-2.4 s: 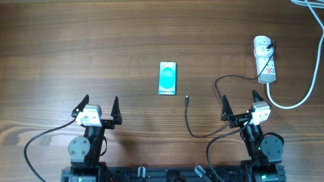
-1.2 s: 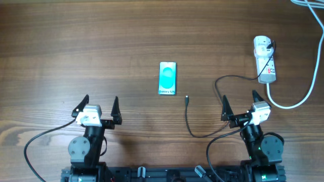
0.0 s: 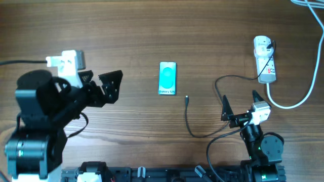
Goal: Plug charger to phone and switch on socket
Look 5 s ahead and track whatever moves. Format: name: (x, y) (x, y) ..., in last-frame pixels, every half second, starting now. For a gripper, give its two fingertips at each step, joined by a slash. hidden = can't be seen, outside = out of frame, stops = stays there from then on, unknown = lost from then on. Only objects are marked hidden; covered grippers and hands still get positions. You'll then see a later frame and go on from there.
blue Galaxy smartphone: (167, 78) (167, 78) (167, 78) (167, 78) (167, 78) (167, 78) (171, 78) (171, 78) (168, 77) (165, 64) (164, 53)
robot's left gripper: (94, 72)/(121, 72) (134, 65)/(163, 66) (155, 68)/(179, 69) (157, 73)/(180, 73) (157, 77)/(180, 78) (157, 78)/(179, 79) (164, 80)/(182, 81) (163, 80)/(179, 80) (161, 79)/(176, 79) (156, 70)/(173, 66) (162, 59)/(167, 45)

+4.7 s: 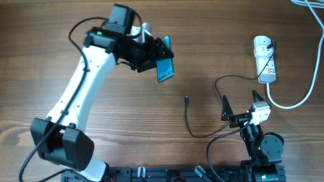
blue Galaxy smartphone: (164, 59) (161, 50) (150, 43) stops
robot's left gripper: (159, 64)/(172, 56) (160, 57)/(162, 39) (150, 52)/(150, 32) stops
robot's right gripper: (225, 96)/(252, 91) (225, 96)/(252, 91) (225, 96)/(252, 91) (225, 96)/(252, 91) (225, 96)/(252, 91) (225, 96)/(252, 91) (225, 96)/(252, 91) (225, 96)/(252, 91) (225, 96)/(252, 91) (225, 96)/(252, 91) (207, 110)/(220, 107)

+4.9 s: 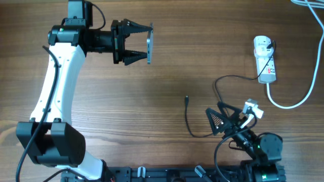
blue Galaxy smartphone: (150, 43) (150, 43) (150, 43) (151, 44) (152, 45) (155, 47) (157, 48) stops
robot's left gripper: (150, 52)/(150, 32) (151, 52)/(150, 32) (151, 53)/(151, 32) (151, 53)/(152, 33) (151, 54)/(152, 33) (154, 56)/(156, 36) (156, 58)/(159, 38) (156, 58)/(159, 38) (156, 58)/(159, 38) (155, 61)/(159, 35) (157, 59)/(159, 38)
robot's right gripper: (207, 109)/(218, 103) (206, 109)/(223, 110) (205, 122)/(227, 122) (172, 115)/(203, 107) (137, 64)/(166, 59) (150, 48)/(167, 48) (152, 48)/(164, 48) (153, 48)/(164, 48) (153, 50)/(160, 50) (157, 49)/(158, 49) (165, 45)/(165, 46)

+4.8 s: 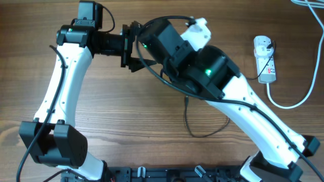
blue Galaxy smartphone: (158, 49) (159, 49) (160, 49) (160, 49) (161, 49) (158, 46) (143, 47) (120, 67) (115, 71) stops
robot's left gripper: (156, 61)/(159, 36) (157, 59)/(160, 39) (158, 54)/(159, 44) (158, 49)/(158, 48) (159, 49)/(159, 48) (157, 46)/(157, 45) (141, 47)/(141, 47) (114, 71)/(114, 71) stops
robot's right gripper: (167, 43)/(167, 44) (165, 47)/(165, 48) (162, 49)/(162, 50) (161, 49)/(161, 50) (172, 26)/(198, 46) (208, 60)/(240, 62) (200, 86)/(221, 88) (180, 103)/(196, 104) (184, 103)/(192, 104) (186, 104)/(190, 105) (185, 105)/(189, 106)

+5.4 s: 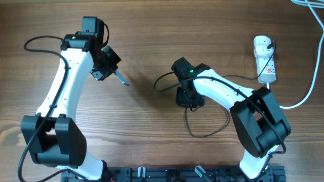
blue Galaxy smartphone: (115, 71) (138, 58) (173, 53) (170, 54) (169, 54) stops
black charger cable: (221, 100) (219, 100) (214, 95) (211, 93) stops
robot's left gripper: (114, 71)/(114, 71) (138, 52)/(138, 52) (171, 53)/(171, 53) (170, 54)/(171, 54) (168, 55)/(169, 55) stops
robot's right gripper: (186, 105)/(188, 106) (179, 106)/(179, 106) (175, 96)/(175, 96) (171, 90)/(171, 90) (169, 91)/(169, 91) (170, 91)/(170, 91) (170, 91)/(170, 91) (170, 91)/(171, 91) (170, 91)/(171, 91) (170, 90)/(170, 90) (168, 89)/(169, 89)

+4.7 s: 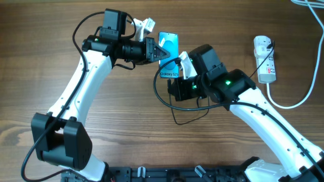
blue Galaxy smartphone: (169, 55) (167, 56) (167, 59) (160, 64) (170, 81) (170, 81) (168, 81) stops
black charger cable: (211, 92) (210, 93) (210, 94) (207, 96) (211, 101) stops
robot's left gripper: (168, 55)/(169, 55) (166, 56)/(167, 56) (167, 59)/(167, 59) (160, 65)/(161, 64) (170, 82)/(170, 82) (171, 80)/(171, 80) (169, 81)/(171, 81) (159, 84)/(168, 82) (143, 81)/(158, 77) (113, 55)/(138, 47) (113, 55)/(138, 47)
robot's right gripper: (170, 90)/(170, 90) (168, 88)/(168, 88) (166, 85)/(170, 84) (186, 81)/(209, 86) (186, 83)/(209, 88) (187, 83)/(210, 88) (187, 83)/(210, 88) (191, 87)/(216, 92) (200, 84)/(226, 90) (286, 43)/(308, 63) (290, 47)/(313, 63)

